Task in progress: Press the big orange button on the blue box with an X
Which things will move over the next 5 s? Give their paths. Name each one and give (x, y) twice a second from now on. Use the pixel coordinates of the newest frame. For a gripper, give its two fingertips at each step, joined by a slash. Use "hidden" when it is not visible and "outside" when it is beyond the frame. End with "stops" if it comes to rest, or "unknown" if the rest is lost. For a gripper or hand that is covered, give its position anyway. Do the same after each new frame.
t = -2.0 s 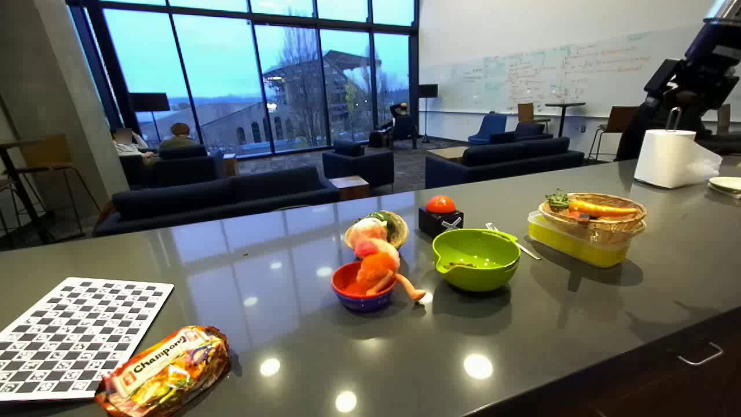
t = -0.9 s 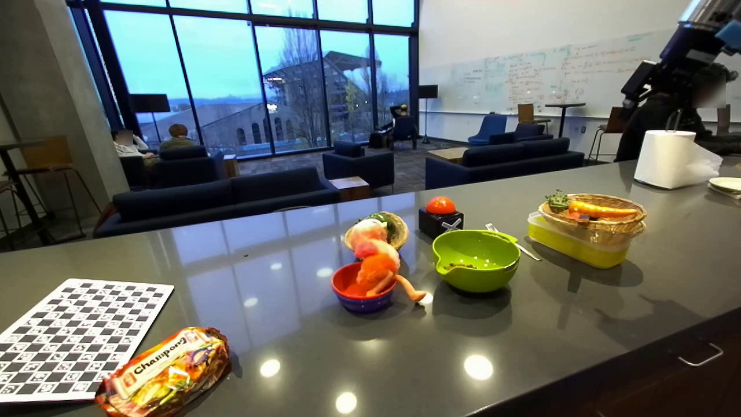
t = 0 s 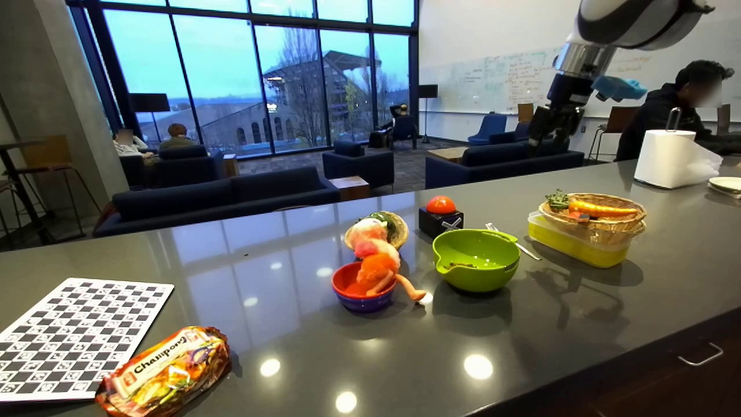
gripper: (552, 154)/(531, 157) (516, 171)/(497, 179) (486, 178)/(470, 187) (471, 171)/(456, 181) (471, 168)/(455, 177) (461, 164)/(445, 173) (459, 168)/(442, 178) (460, 178)/(445, 186) (445, 181)/(440, 184) (438, 182)/(438, 183) (439, 185)/(439, 185)

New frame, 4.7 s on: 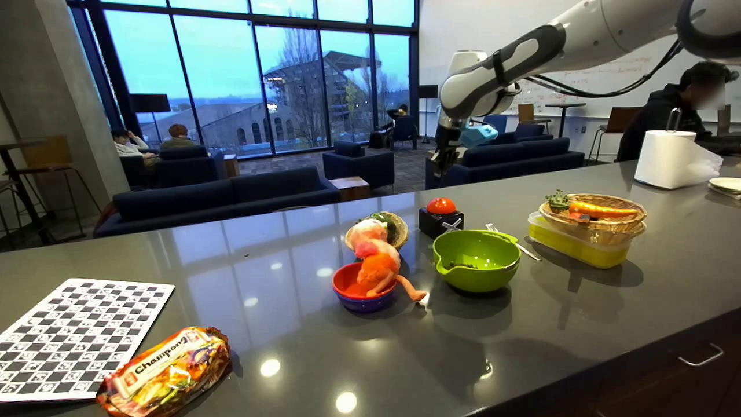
gripper: (438, 182)/(438, 183) (440, 188)/(440, 188) (444, 195)/(444, 195) (444, 196)/(444, 196) (446, 195)/(446, 195) (448, 199)/(448, 199) (448, 198)/(447, 199) (450, 199)/(450, 199) (457, 199)/(457, 199) (454, 202)/(454, 202) (434, 172)/(434, 172)

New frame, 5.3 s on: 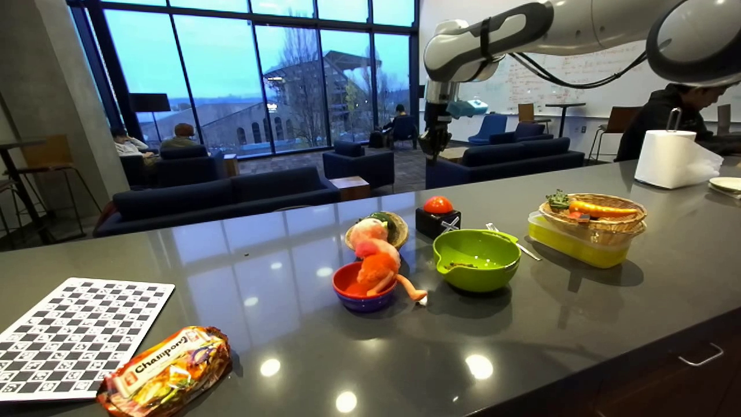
gripper: (431, 166)/(431, 166) (434, 175)/(434, 175) (440, 183)/(440, 183) (443, 189)/(443, 189) (444, 193)/(444, 193) (443, 196)/(442, 196) (443, 198)/(443, 198) (443, 198)/(443, 198) (446, 199)/(446, 199) (439, 195)/(439, 195) (427, 176)/(427, 176)

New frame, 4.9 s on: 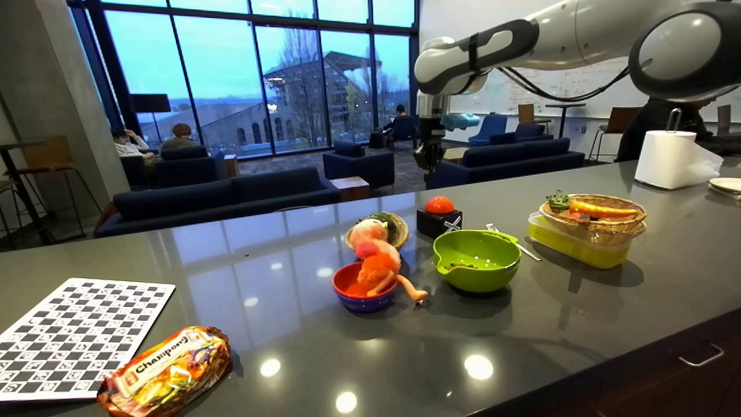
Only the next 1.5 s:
gripper: (428, 181)/(428, 181) (430, 166)/(430, 166) (442, 158)/(442, 158) (468, 155)/(468, 155)

